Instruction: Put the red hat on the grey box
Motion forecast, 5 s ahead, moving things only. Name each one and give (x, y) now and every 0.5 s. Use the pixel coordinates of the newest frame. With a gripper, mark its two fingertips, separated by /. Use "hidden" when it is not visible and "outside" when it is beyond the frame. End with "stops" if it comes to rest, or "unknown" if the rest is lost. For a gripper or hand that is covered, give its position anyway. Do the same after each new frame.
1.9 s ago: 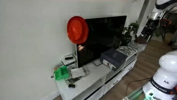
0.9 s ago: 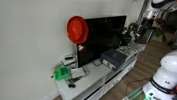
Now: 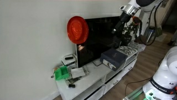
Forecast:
red sequined hat: (78, 30) (78, 30) (78, 30) (78, 30) (78, 30) (78, 30) (78, 30) (76, 30) (75, 31) (70, 25) (73, 26)
gripper: (114, 32)/(113, 33) (114, 33)/(113, 33) (114, 33)/(112, 34) (104, 34)/(101, 36) (98, 32)/(94, 34) (92, 30)/(88, 31) (88, 30)/(86, 31) (86, 31)/(85, 31) (84, 30)/(84, 30) (81, 26)/(81, 26) (85, 26)/(85, 26)

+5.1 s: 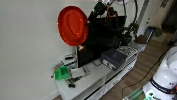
red sequined hat: (73, 26) (90, 31) (106, 36) (117, 42) (118, 46) (118, 46) (117, 46) (116, 46) (115, 47) (115, 49) (116, 50)
gripper: (86, 26)/(86, 26) (101, 29)/(101, 29) (115, 35)/(115, 35) (124, 41)/(124, 41) (125, 46)/(125, 46) (125, 46)/(125, 46) (124, 45)/(124, 45) (123, 45)/(123, 45) (122, 47)/(122, 47) (122, 49)/(122, 49) (122, 50)/(122, 50)

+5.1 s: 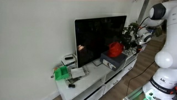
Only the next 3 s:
red sequined hat: (116, 50) (116, 51) (115, 52) (115, 54) stops
gripper: (122, 50)/(122, 50) (123, 52)/(123, 52) (123, 54)/(123, 54) (122, 54)/(122, 54) (124, 52)/(122, 51) (128, 47)/(125, 46) (132, 43)/(129, 43)

